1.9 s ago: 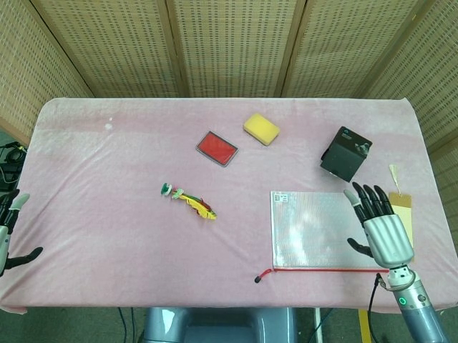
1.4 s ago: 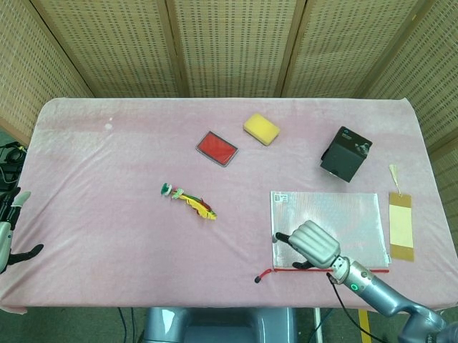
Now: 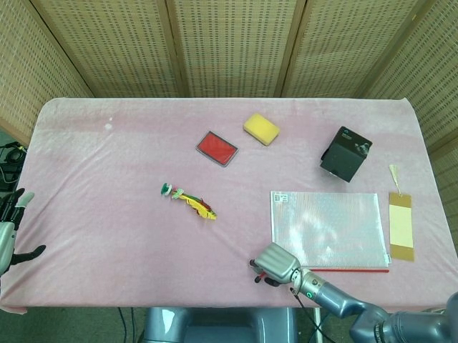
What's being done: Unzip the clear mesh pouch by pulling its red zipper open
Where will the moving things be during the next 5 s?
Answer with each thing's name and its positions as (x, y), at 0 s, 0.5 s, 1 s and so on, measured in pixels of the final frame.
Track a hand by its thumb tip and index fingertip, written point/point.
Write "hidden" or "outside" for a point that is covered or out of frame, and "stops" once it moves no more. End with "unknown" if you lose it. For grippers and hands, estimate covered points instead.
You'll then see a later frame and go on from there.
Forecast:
clear mesh pouch with red zipper: (328, 232) (328, 232) (328, 231) (323, 230) (300, 227) (275, 227) (270, 230) (269, 231) (268, 229) stops
left robot hand: (45, 247)/(34, 194) (46, 247)/(34, 194) (46, 247)/(35, 194) (46, 247)/(35, 194) (46, 247)/(35, 194) (49, 247)/(39, 194) (98, 234)/(98, 183) (157, 227)/(167, 181) (198, 230)/(210, 193) (212, 234)/(220, 200) (221, 235)/(225, 207)
right robot hand: (265, 279)/(260, 273) (266, 277)/(263, 273) (264, 273)/(262, 270) (260, 265)/(259, 262) (246, 245)/(245, 242) (229, 241)/(228, 237) (227, 235)/(226, 231) (227, 228)/(226, 224) (223, 222)/(223, 218) (221, 218)/(221, 214) (223, 217)/(222, 213)

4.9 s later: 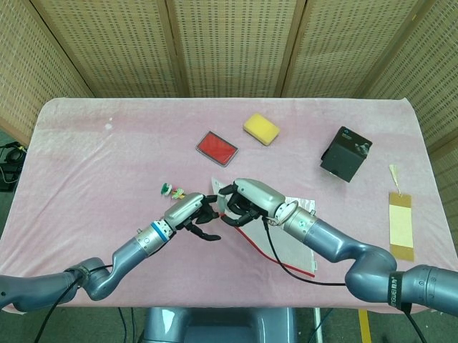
clear mesh pouch with red zipper: (266, 227) (264, 226) (265, 224) (253, 210) (248, 206) (237, 196) (229, 187) (224, 178) (221, 176) (208, 209) (187, 207)
left robot hand: (220, 238)/(225, 207) (223, 222)/(225, 210) (226, 214)/(229, 210) (221, 204)/(223, 201) (221, 199)/(223, 196) (210, 182)/(211, 178) (196, 165)/(196, 160) (185, 152)/(183, 145) (179, 147)/(176, 140) (182, 173)/(173, 111) (134, 177)/(124, 117)
right robot hand: (223, 217)/(222, 213) (225, 215)/(225, 211) (232, 217)/(230, 212) (238, 220)/(238, 216) (240, 219)/(240, 216) (254, 222)/(254, 218) (271, 222)/(271, 218) (285, 222)/(285, 218) (288, 224)/(288, 219) (298, 233)/(283, 184) (332, 217)/(320, 168)

